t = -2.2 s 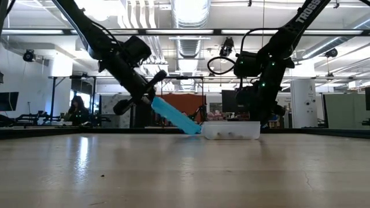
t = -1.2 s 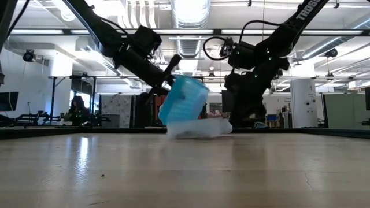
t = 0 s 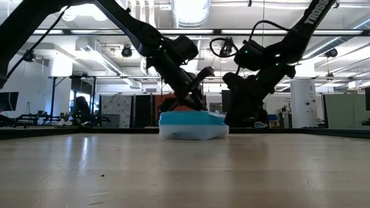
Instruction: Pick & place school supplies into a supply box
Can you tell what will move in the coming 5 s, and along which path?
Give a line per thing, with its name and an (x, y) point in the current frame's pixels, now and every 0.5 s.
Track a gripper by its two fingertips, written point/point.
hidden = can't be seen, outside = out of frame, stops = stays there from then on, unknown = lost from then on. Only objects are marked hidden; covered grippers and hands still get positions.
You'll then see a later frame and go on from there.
robot's left gripper: (206, 113)/(206, 113) (202, 101)/(202, 101) (172, 110)/(172, 110) (163, 128)/(163, 128) (155, 88)/(155, 88) (132, 5)/(132, 5) (122, 43)/(122, 43) (99, 88)/(99, 88) (97, 47)/(97, 47) (99, 64)/(99, 64) (99, 65)/(99, 65)
robot's right gripper: (225, 124)/(226, 125) (218, 123)/(219, 124) (229, 109)/(231, 110) (211, 126)/(212, 127) (256, 104)/(257, 105) (276, 19)/(276, 20) (282, 55)/(282, 56) (293, 85)/(294, 86) (286, 52)/(286, 54) (286, 45)/(286, 47) (288, 46)/(288, 48)

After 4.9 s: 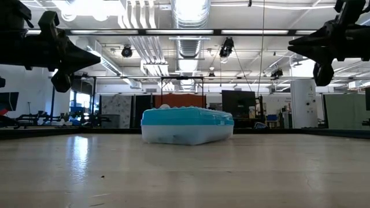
robot's left gripper: (99, 65)/(99, 65) (99, 65)/(99, 65) (100, 64)/(100, 64) (89, 57)/(89, 57) (85, 45)/(85, 45) (85, 44)/(85, 44) (87, 48)/(87, 48) stops
robot's right gripper: (288, 46)/(287, 49) (287, 47)/(287, 49) (286, 49)/(286, 52) (284, 68)/(284, 70) (285, 60)/(285, 62) (285, 53)/(285, 55) (284, 54)/(284, 57) (284, 55)/(284, 57) (312, 21)/(309, 22) (299, 45)/(297, 46) (298, 45)/(297, 46)

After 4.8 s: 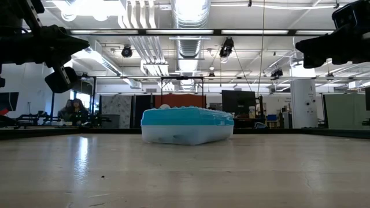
robot's left gripper: (87, 50)/(87, 50) (89, 50)/(89, 50) (90, 62)/(90, 62) stops

